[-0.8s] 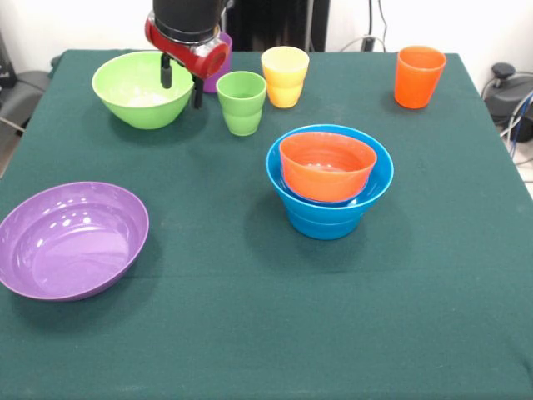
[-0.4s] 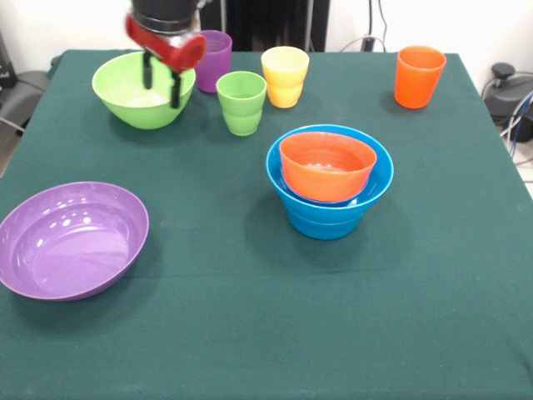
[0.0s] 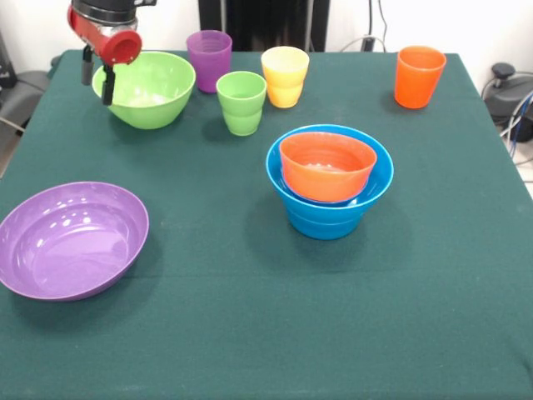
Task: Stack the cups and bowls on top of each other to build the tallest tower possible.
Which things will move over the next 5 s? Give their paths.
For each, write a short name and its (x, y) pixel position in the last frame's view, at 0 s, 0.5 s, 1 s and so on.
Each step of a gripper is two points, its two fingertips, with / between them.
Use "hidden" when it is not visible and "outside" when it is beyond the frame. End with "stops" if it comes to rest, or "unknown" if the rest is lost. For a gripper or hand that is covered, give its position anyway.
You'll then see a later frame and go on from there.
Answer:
green bowl: (143, 89) (144, 89) (145, 88) (145, 88) (146, 86) (146, 84) (146, 84) (140, 83) (134, 84) (120, 66) (108, 35)
gripper: (106, 102)/(91, 87) (124, 109)/(110, 94) (140, 116)/(125, 102) (142, 115)/(128, 101) (146, 117)/(132, 103) (162, 123)/(147, 109) (171, 125)/(156, 112) (161, 116)/(158, 113) (160, 115)/(157, 112) (138, 82)/(138, 82) (115, 42)/(115, 42)

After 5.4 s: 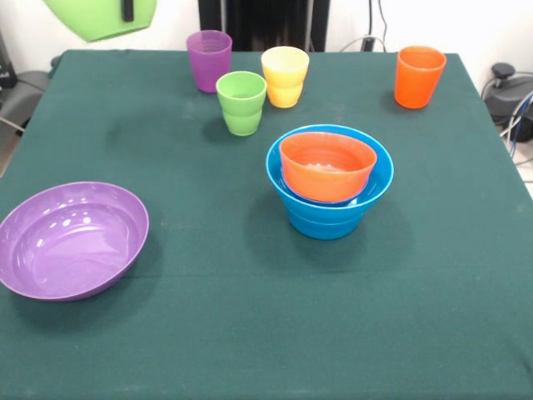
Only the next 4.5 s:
green bowl: (100, 9) (125, 0) (137, 1) (158, 13) (172, 25) (174, 27) (180, 28) (196, 37) (215, 51) (222, 54)
gripper: (125, 17)/(125, 17) outside outside (196, 17)/(196, 17) (208, 32)/(208, 32) (207, 33)/(207, 33) (216, 33)/(216, 33) (231, 46)/(231, 46) (259, 61)/(259, 61) (262, 62)/(262, 62)

